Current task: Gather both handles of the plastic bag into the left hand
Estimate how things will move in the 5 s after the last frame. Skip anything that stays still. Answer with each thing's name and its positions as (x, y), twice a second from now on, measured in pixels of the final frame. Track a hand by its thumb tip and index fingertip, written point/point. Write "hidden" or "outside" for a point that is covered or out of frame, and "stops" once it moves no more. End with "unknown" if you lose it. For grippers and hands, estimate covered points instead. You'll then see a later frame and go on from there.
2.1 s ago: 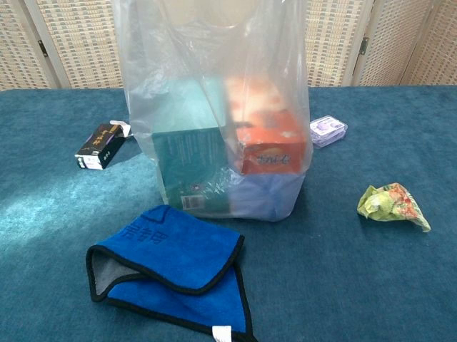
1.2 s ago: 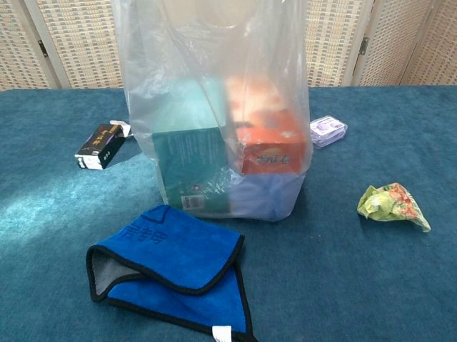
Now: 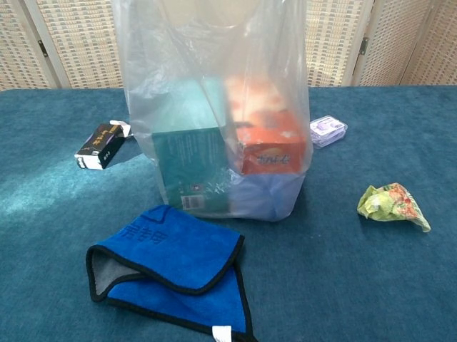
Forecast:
left robot hand: outside (11, 41)/(20, 21) (64, 15)/(57, 0) (90, 3)/(86, 0) (124, 11)/(127, 0) (132, 15)/(139, 0) (150, 7)/(154, 0) (169, 1)/(175, 0) (177, 0)/(185, 0) (182, 0)/(192, 0) (192, 0)/(201, 0)

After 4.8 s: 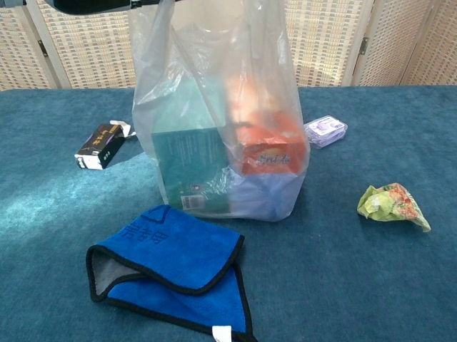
translucent plastic bag with boxes: (219, 110) (217, 110) (213, 110) (207, 108) (204, 107) (206, 108) (206, 107) (205, 106) stops
left robot hand: (187, 0)/(196, 0) (199, 0)/(207, 0) (197, 0)/(207, 0) (203, 0)/(212, 0) (211, 0)/(219, 0) (219, 0)/(229, 0) (221, 0)/(231, 0) (220, 0)/(227, 0) (213, 1)/(221, 0) stops

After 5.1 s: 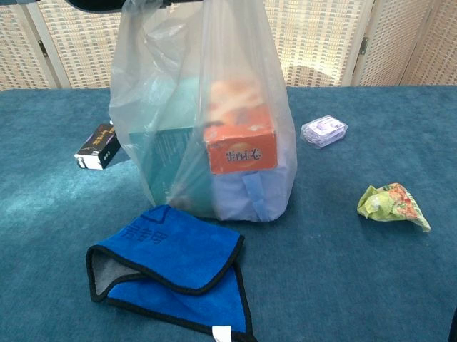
translucent plastic bag with boxes: (203, 109) (202, 111) (202, 113) (199, 114) (194, 116) (197, 118) stops
left robot hand: (211, 0)/(220, 0) (218, 0)/(226, 0) (225, 0)/(233, 0) (227, 0)/(236, 0) (225, 0)/(233, 0) (221, 0)/(230, 0) (221, 0)/(230, 0) (227, 0)/(236, 0) (225, 0)/(234, 0) (228, 0)/(236, 0) (216, 0)/(225, 0)

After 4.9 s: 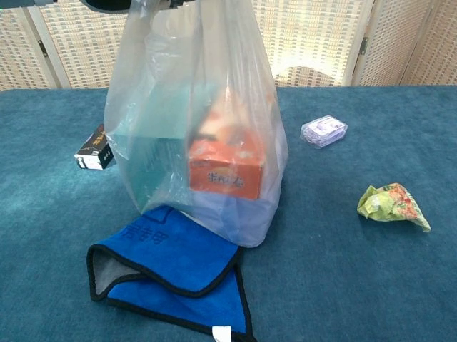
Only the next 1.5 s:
translucent plastic bag with boxes: (196, 120) (195, 119) (196, 118) (180, 109)

